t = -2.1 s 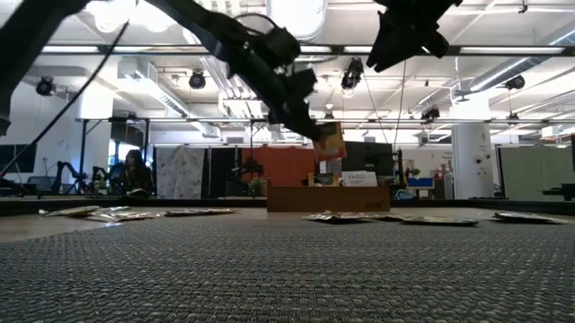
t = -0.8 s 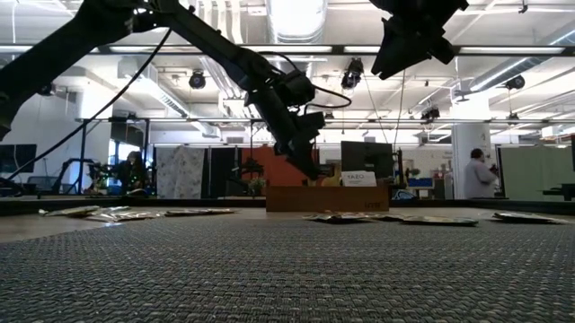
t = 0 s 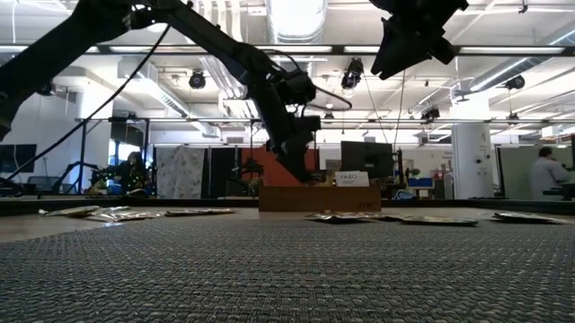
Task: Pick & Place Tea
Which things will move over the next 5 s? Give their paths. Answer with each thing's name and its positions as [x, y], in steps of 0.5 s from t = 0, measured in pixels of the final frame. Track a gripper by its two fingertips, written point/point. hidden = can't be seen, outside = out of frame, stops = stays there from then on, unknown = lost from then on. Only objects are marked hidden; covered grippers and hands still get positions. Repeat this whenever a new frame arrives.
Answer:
orange tea packet: [346, 214] [346, 214] [346, 214] [346, 214] [346, 214] [346, 214] [346, 214] [345, 212] [343, 209] [329, 156] [317, 94]
robot's left gripper: [301, 178]/[303, 179] [280, 128]/[283, 128] [219, 139]/[218, 137] [131, 176]/[130, 173] [129, 186]/[130, 182] [250, 160]/[253, 154] [310, 202]/[315, 199] [317, 213]/[322, 211] [318, 212]/[323, 210] [288, 133]/[293, 131] [274, 70]/[275, 60]
robot's right gripper: [373, 75]/[380, 79] [374, 76]/[380, 80] [369, 106]/[374, 110] [329, 132]/[334, 137] [349, 167]/[356, 170] [377, 186]/[385, 189] [373, 204]/[384, 207] [357, 211]/[374, 219] [342, 206]/[351, 212] [335, 176]/[335, 177] [322, 71]/[322, 71]

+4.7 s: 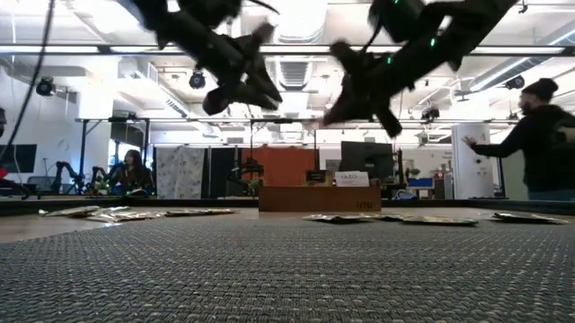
orange tea packet: [320, 122] [315, 76] [312, 63] [307, 60] [304, 59] [302, 66] [303, 83] [311, 86] [310, 89] [309, 91] [313, 101]
robot's left gripper: [276, 108]/[282, 101] [282, 62]/[283, 52] [291, 76]/[294, 62] [294, 60]/[295, 46] [296, 56]/[296, 54] [296, 60]/[296, 60] [293, 84]/[293, 84] [299, 88]/[299, 88] [298, 92]/[298, 92] [297, 94]/[297, 94] [279, 123]/[283, 119]
robot's right gripper: [323, 125]/[323, 125] [319, 68]/[319, 68] [308, 61]/[308, 62] [306, 61]/[306, 61] [306, 63]/[307, 64] [308, 69]/[310, 74] [328, 72]/[333, 78] [314, 66]/[315, 70] [309, 73]/[309, 76] [316, 79]/[316, 79] [317, 86]/[317, 86]

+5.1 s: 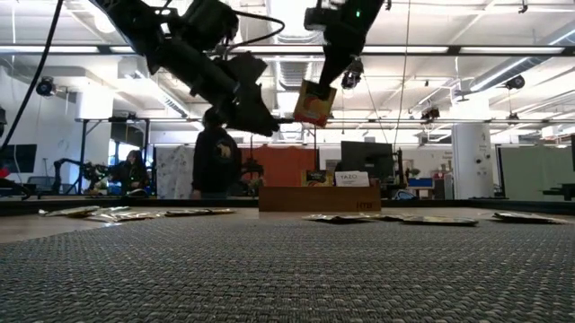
orange tea packet: [314, 103] [318, 160] [317, 175] [317, 179] [316, 184] stops
yellow tea packet: [72, 212] [72, 212] [72, 212] [72, 212] [72, 212] [70, 210] [67, 208] [65, 205] [57, 211] stops
robot's left gripper: [271, 133]/[277, 128] [246, 128]/[252, 119] [210, 116]/[215, 105] [207, 114]/[211, 103] [205, 117]/[210, 106] [123, 167]/[133, 165] [105, 195]/[117, 197] [119, 213]/[130, 214] [191, 193]/[202, 188] [145, 190]/[157, 186] [158, 210]/[170, 205]
robot's right gripper: [320, 92]/[320, 92] [320, 147]/[320, 147] [314, 162]/[314, 162] [318, 175]/[318, 174] [318, 141]/[319, 140] [312, 129]/[313, 132] [293, 121]/[296, 127] [290, 118]/[293, 123] [284, 115]/[288, 121] [255, 100]/[260, 107] [249, 119]/[254, 125]

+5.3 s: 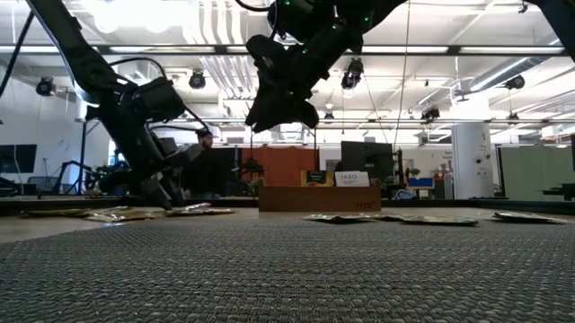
orange tea packet: [189, 212] [179, 212] [171, 213] [209, 214] [212, 214] [222, 214] [235, 213] [252, 213] [266, 214] [265, 215] [271, 214]
green foil tea packet: [133, 215] [134, 215] [146, 214] [156, 216] stops
robot's left gripper: [169, 211]/[180, 208] [156, 222]/[159, 224] [183, 211]/[179, 215] [202, 198]/[196, 204] [184, 193]/[191, 193] [181, 209]/[193, 204] [224, 213]/[234, 208] [244, 216]/[252, 212] [260, 211]/[269, 205] [268, 192]/[277, 186] [233, 199]/[240, 190]
robot's right gripper: [248, 124]/[254, 130] [249, 125]/[254, 130] [250, 126]/[255, 131] [250, 128]/[258, 136] [258, 149]/[267, 158] [258, 168]/[267, 178] [267, 181]/[277, 191] [280, 201]/[290, 210] [285, 207]/[296, 217] [282, 201]/[293, 210] [284, 201]/[294, 210]

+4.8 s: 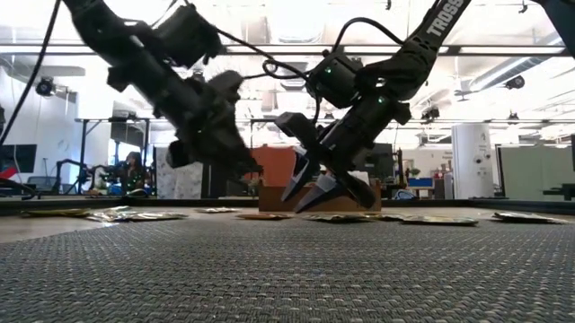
orange tea packet: [264, 216] [282, 211] [285, 200] [288, 188] [313, 166] [313, 179] [319, 185] [321, 188] stops
robot's left gripper: [244, 174]/[251, 166] [253, 223]/[263, 215] [256, 231]/[265, 224] [252, 173]/[261, 166] [248, 122]/[257, 114] [248, 121]/[257, 113] [247, 121]/[256, 113] [247, 121]/[256, 113] [225, 149]/[233, 142] [180, 174]/[186, 171] [107, 197]/[113, 197]
robot's right gripper: [283, 202]/[294, 211] [285, 202]/[295, 210] [288, 205]/[297, 212] [292, 172]/[292, 172] [309, 152]/[309, 152] [315, 165]/[315, 165] [321, 174]/[321, 174] [324, 177]/[324, 176] [326, 145]/[326, 145] [335, 135]/[334, 138] [345, 136]/[345, 140]

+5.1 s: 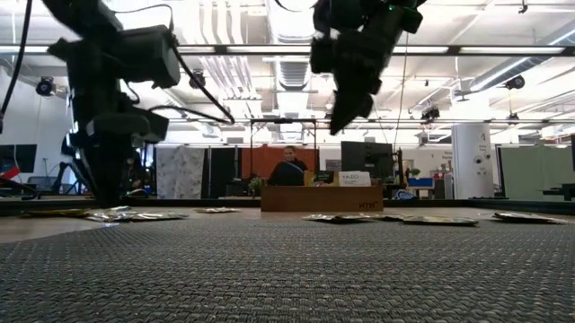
green foil tea packet: [156, 216] [174, 216] [192, 216] stops
robot's left gripper: [106, 206]/[111, 205] [164, 208]/[173, 204] [181, 203]/[190, 199] [164, 213]/[174, 212] [204, 195]/[214, 189] [165, 214]/[177, 210] [164, 218]/[176, 214] [180, 210]/[192, 204] [187, 214]/[199, 207] [192, 227]/[205, 220] [194, 228]/[206, 221]
robot's right gripper: [332, 130]/[332, 134] [299, 111]/[301, 116] [296, 122]/[299, 128] [289, 118]/[293, 124] [274, 149]/[281, 157] [237, 182]/[245, 189] [221, 214]/[229, 218] [220, 217]/[228, 221] [217, 209]/[225, 214] [224, 210]/[232, 214] [228, 211]/[235, 215]

